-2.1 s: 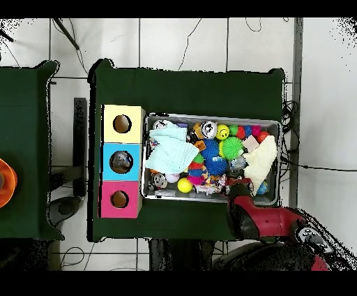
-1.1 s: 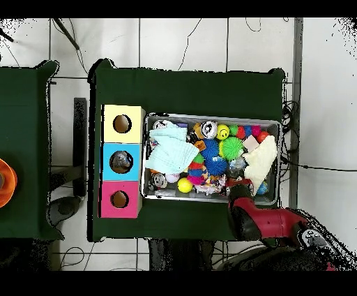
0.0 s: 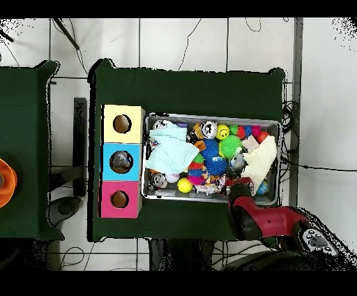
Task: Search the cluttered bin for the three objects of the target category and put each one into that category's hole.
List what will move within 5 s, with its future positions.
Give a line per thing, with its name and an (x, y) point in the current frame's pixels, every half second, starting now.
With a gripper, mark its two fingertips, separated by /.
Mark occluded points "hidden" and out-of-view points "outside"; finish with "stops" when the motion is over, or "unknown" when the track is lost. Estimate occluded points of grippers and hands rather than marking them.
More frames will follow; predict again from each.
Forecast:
clear plastic bottle: (237, 164) (237, 164) (242, 168) (244, 169) (240, 164) (229, 158) (218, 157) (209, 160) (203, 161) (199, 158) (197, 155)
gripper: (235, 171)/(237, 171) (235, 171)/(238, 171) (241, 175)/(243, 175) (242, 178)/(245, 177) (240, 172)/(243, 172) (231, 166)/(234, 165) (219, 163)/(222, 163) (209, 169)/(212, 169) (203, 172)/(206, 171) (201, 167)/(204, 167) (195, 166)/(198, 166)

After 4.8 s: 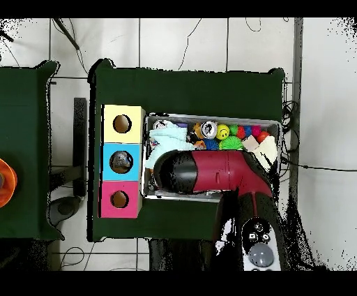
gripper: (199, 165)/(202, 165) (184, 165)/(187, 165) (163, 162)/(167, 162) (146, 159)/(149, 160) (133, 161)/(136, 161) (131, 164)/(135, 165) (135, 166)/(138, 166) (133, 168)/(136, 169) (130, 172)/(133, 173) (129, 171)/(132, 172) (126, 163)/(129, 163)

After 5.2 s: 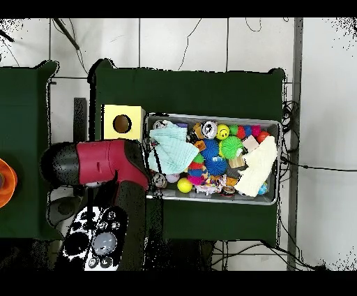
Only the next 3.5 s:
gripper: (126, 160)/(129, 161) (122, 158)/(125, 159) (117, 158)/(120, 159) (118, 167)/(121, 169) (124, 175)/(126, 176) stops

